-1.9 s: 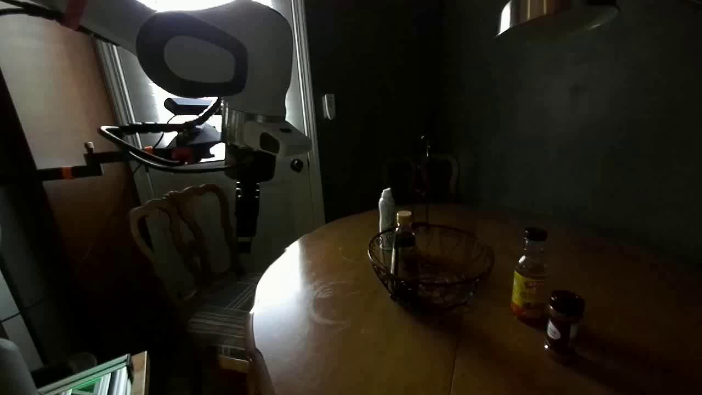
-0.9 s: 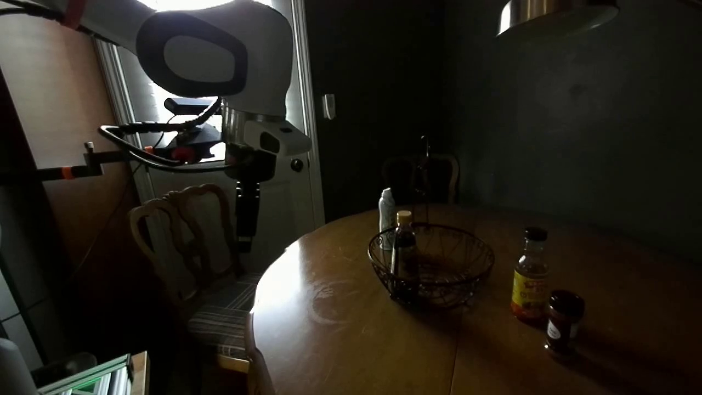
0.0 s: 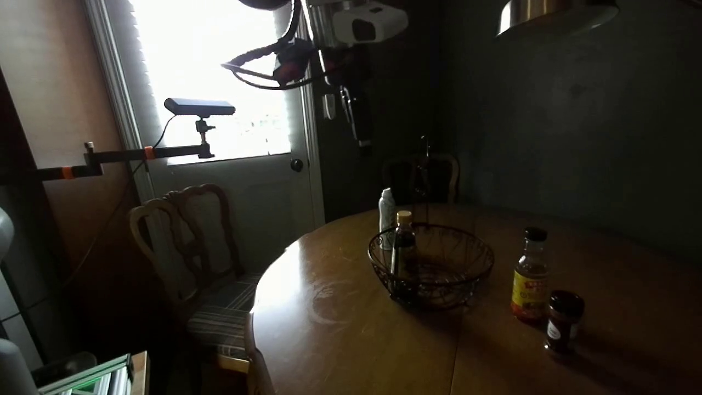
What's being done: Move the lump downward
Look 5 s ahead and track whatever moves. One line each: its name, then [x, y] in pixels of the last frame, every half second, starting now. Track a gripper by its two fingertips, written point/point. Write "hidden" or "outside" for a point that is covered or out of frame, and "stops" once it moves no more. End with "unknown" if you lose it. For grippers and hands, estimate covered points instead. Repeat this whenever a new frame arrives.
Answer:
gripper: [366, 158]/[357, 135] [419, 101]/[407, 80] [424, 94]/[412, 72] [485, 24]/[464, 11] outside outside outside outside outside outside outside

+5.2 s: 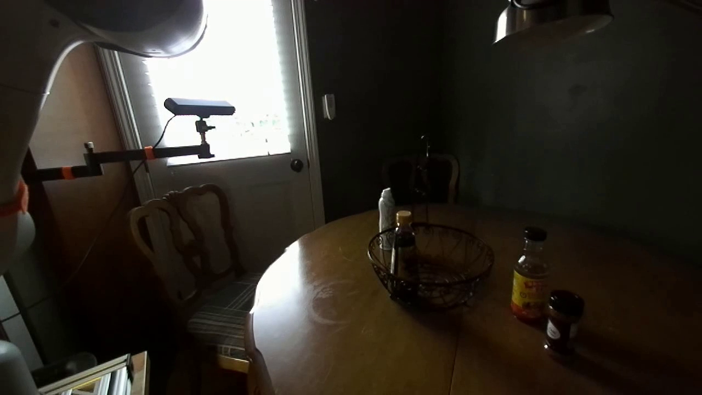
metal lamp: [550, 12] [546, 21] [546, 24] [546, 25] [547, 23] [548, 23] [548, 24] [547, 25] [546, 26] [545, 35] [544, 44]
gripper: outside outside outside [613, 14]/[613, 14] [628, 42]/[628, 41] outside outside outside outside [579, 6]/[578, 5] [578, 18]/[578, 17]

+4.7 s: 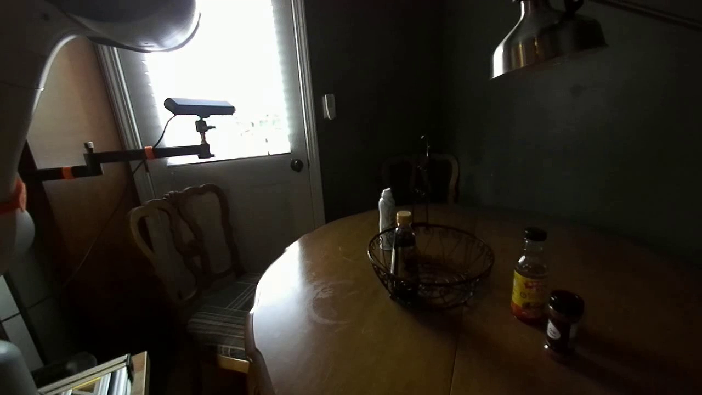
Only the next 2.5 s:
metal lamp: [545, 38] [544, 46] stops
gripper: [579, 9]/[578, 9] [579, 22]/[578, 22] [577, 38]/[577, 38] [578, 56]/[577, 56] [628, 18]/[620, 17] outside

